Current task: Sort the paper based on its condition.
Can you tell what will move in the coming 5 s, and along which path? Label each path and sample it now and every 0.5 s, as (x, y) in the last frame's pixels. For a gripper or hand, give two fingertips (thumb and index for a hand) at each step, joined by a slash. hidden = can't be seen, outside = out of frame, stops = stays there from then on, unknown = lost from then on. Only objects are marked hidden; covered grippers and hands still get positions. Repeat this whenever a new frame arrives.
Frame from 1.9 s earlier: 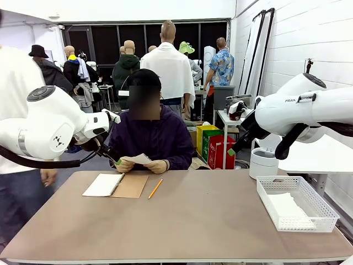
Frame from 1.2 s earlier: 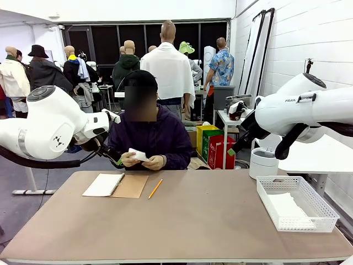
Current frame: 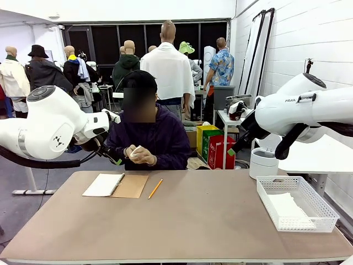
white sheet of paper: (136, 151) (139, 151) (137, 154) (137, 151) (138, 150) (134, 155) (150, 168) (168, 188) (173, 208) (174, 212) (174, 212)
hand on the left: (135, 147)/(135, 155) (136, 146)/(140, 151) (136, 149)/(137, 157) (135, 143)/(139, 150) (137, 143)/(144, 143) (135, 147)/(140, 146) (129, 152)/(124, 161) (127, 157)/(117, 171) (128, 160)/(123, 170) (127, 160)/(125, 169) (130, 158)/(132, 167)
hand on the right: (138, 149)/(131, 155) (142, 144)/(129, 153) (143, 141)/(131, 148) (140, 140)/(133, 139) (140, 144)/(129, 145) (137, 146)/(126, 152) (149, 163)/(146, 169) (161, 177)/(163, 183) (156, 173)/(162, 181) (156, 172)/(162, 180) (156, 175)/(162, 182)
robot's right gripper: (241, 143)/(230, 153) (241, 143)/(230, 153) (241, 143)/(230, 153) (241, 143)/(230, 153) (241, 143)/(230, 153) (241, 143)/(230, 153) (241, 143)/(230, 153) (241, 143)/(230, 153) (241, 143)/(230, 153) (237, 144)/(226, 154) (208, 157)/(198, 170)

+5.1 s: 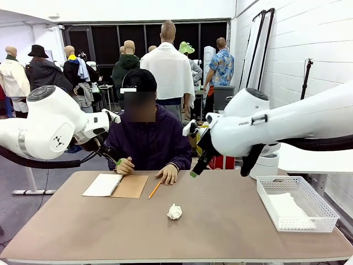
white sheet of paper: (174, 212) (174, 212) (174, 212) (174, 212) (174, 212) (174, 212) (174, 212) (174, 212) (174, 212) (174, 211) (179, 199)
round white trash can lid: (265, 154) (265, 154) (265, 154) (265, 154) (268, 148) (270, 142) stops
hand on the left: (130, 158)/(133, 166) (116, 163)/(118, 167) (114, 166)/(114, 172) (116, 171)/(114, 177) (117, 172)/(114, 178) (119, 173)/(115, 178) (120, 172)/(116, 178) (119, 173)/(115, 178) stops
hand on the right: (156, 176)/(162, 183) (156, 176)/(160, 181) (140, 176)/(141, 182) (122, 177)/(120, 185) (118, 177)/(116, 185) (120, 176)/(118, 184) (121, 176)/(118, 183) (119, 176)/(116, 182) (119, 177)/(116, 183) (119, 176)/(116, 182) (119, 173)/(117, 178)
robot's right gripper: (203, 160)/(194, 173) (197, 165)/(189, 179) (196, 166)/(188, 180) (184, 183)/(178, 198) (178, 194)/(174, 209) (180, 195)/(176, 210) (180, 198)/(176, 212) (180, 202)/(175, 216) (178, 204)/(173, 216) (176, 206)/(174, 213) (179, 196)/(177, 199)

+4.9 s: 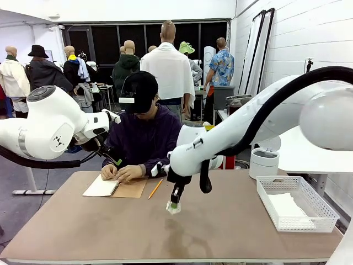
white sheet of paper: (173, 206) (201, 169) (230, 148) (237, 145) (239, 145) (253, 145) (260, 144) (263, 147) (265, 151) (265, 152) hidden
hand on the left: (117, 173)/(114, 177) (115, 173)/(113, 177) (116, 176)/(112, 180) (117, 178)/(113, 181) (117, 178)/(113, 182) (119, 177)/(115, 181) (122, 178)/(119, 183) (129, 170)/(125, 175) (136, 160)/(131, 164) (142, 159)/(141, 162) (144, 163)/(149, 164)
hand on the right: (119, 174)/(115, 179) (120, 172)/(125, 176) (124, 171)/(127, 174) (127, 170)/(129, 174) (132, 169)/(133, 173) (131, 173)/(131, 179) (130, 175)/(129, 181) (133, 170)/(131, 175) (136, 163)/(133, 167) (139, 162)/(135, 165) outside
robot's right gripper: (177, 202)/(175, 205) (207, 165)/(204, 167) (239, 145)/(234, 147) (241, 143)/(236, 144) (242, 143)/(237, 144) (258, 144)/(253, 145) (265, 143)/(260, 143) (267, 148)/(262, 148) (271, 150)/(266, 150) (274, 150)/(262, 149) (275, 149)/(257, 147)

